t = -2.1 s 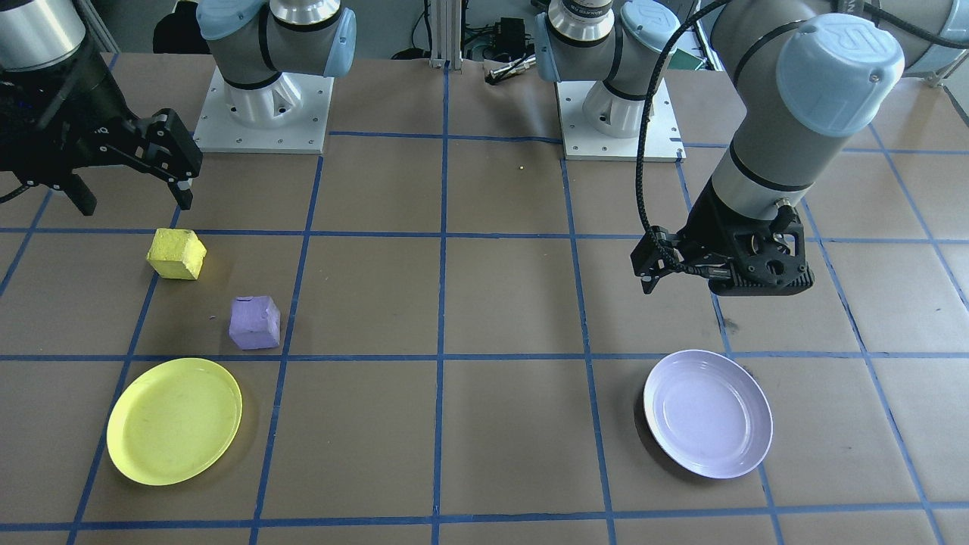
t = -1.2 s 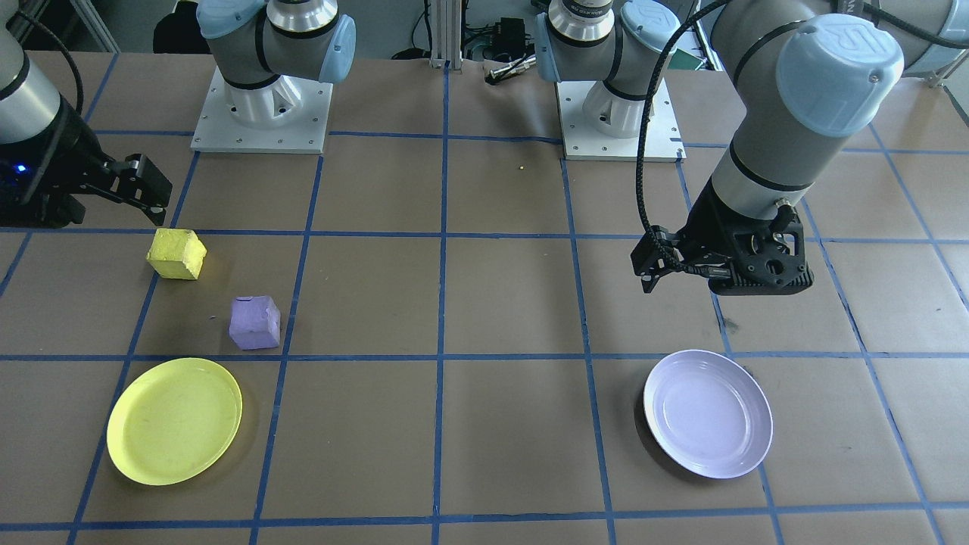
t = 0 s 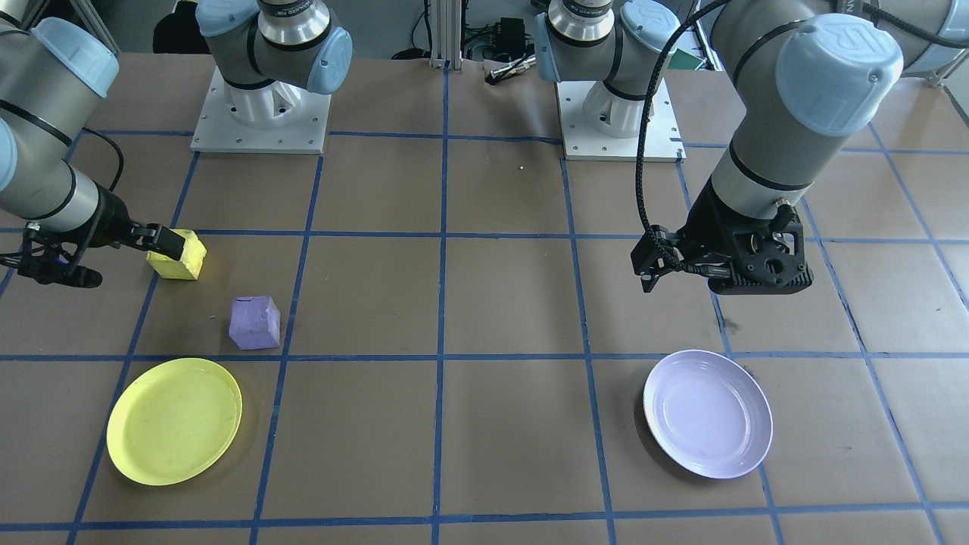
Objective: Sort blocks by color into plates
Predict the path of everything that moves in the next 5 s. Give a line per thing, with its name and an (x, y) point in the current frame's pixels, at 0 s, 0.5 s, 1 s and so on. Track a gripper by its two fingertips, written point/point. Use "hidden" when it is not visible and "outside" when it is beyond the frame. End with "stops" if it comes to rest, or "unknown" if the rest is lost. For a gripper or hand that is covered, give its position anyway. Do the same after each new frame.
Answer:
yellow block: (176, 254) (176, 254) (174, 257) (142, 298) (110, 338) (147, 392) (169, 412) (176, 412) stops
left gripper: (164, 235)/(182, 253) (179, 239)/(193, 254) (192, 244)/(201, 256) (160, 282)/(170, 294) (128, 319)/(139, 331) (169, 374)/(177, 385) (192, 384)/(205, 394) (201, 368)/(221, 379) (211, 353)/(240, 361) (223, 339)/(262, 340) (234, 324)/(283, 319)

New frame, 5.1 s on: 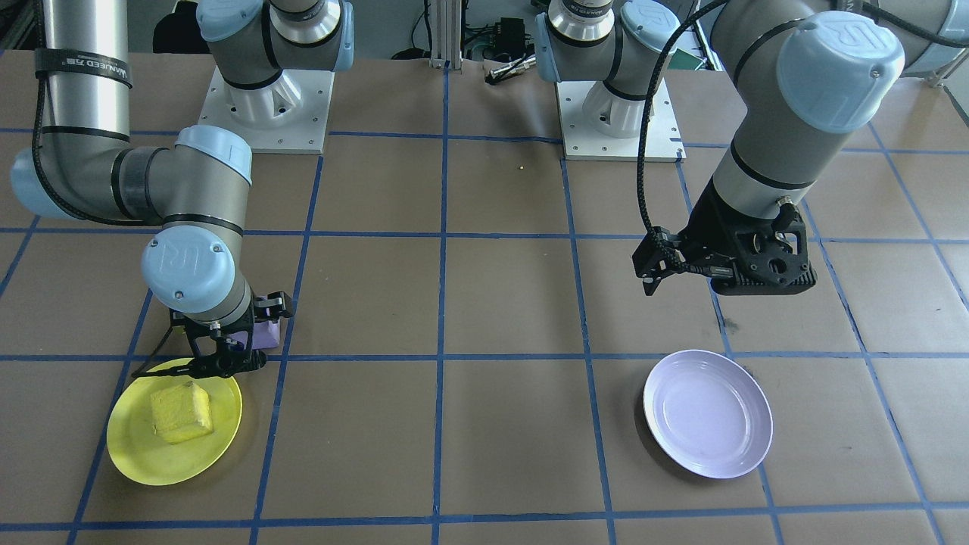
purple block: (254, 322) (255, 326) (257, 329) (282, 327) (357, 313) (432, 299) (482, 292) (498, 297) (515, 301) stops
left gripper: (236, 321)/(288, 315) (237, 325)/(287, 318) (237, 330)/(285, 322) (262, 329)/(309, 320) (335, 316)/(384, 306) (408, 303)/(459, 293) (456, 296)/(510, 286) (469, 298)/(527, 290) (481, 300)/(545, 294) (396, 263)/(468, 254) (309, 226)/(389, 214)
right gripper: (648, 294)/(731, 291) (649, 293)/(732, 290) (649, 293)/(732, 290) (650, 293)/(733, 290) (650, 295)/(732, 291) (650, 297)/(732, 293) (648, 298)/(730, 294) (646, 298)/(728, 295) (644, 298)/(725, 297) (594, 296)/(667, 300) (543, 294)/(609, 303)

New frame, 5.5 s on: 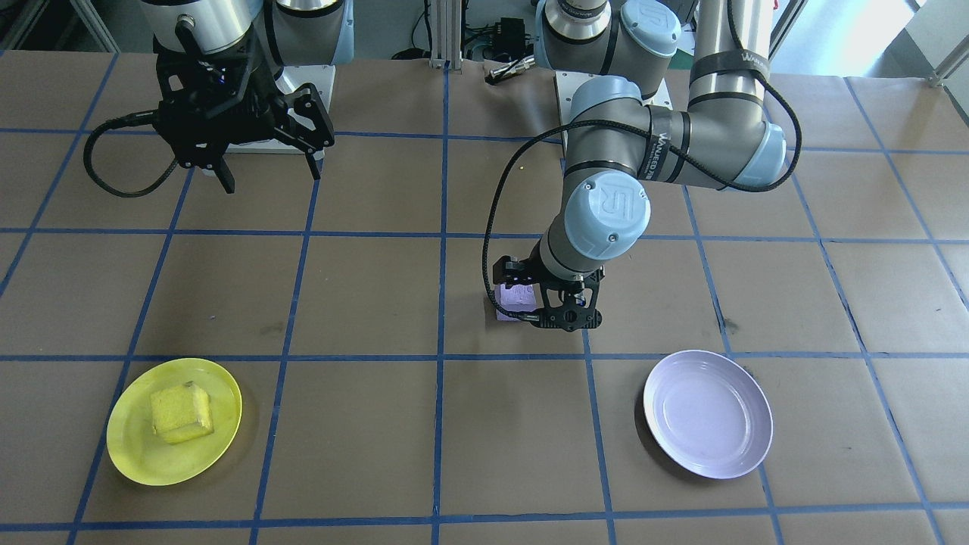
purple block: (515, 301) (515, 301) (515, 301) (524, 300) (557, 301) (621, 342) (685, 384) (734, 418) (723, 429) stops
right gripper: (497, 292)/(554, 306) (494, 294)/(547, 306) (491, 297)/(541, 306) (499, 296)/(546, 305) (531, 295)/(579, 308) (597, 332)/(641, 349) (662, 370)/(703, 391) (714, 397)/(755, 422) (710, 382)/(766, 411) (691, 338)/(762, 354) (668, 283)/(751, 281)

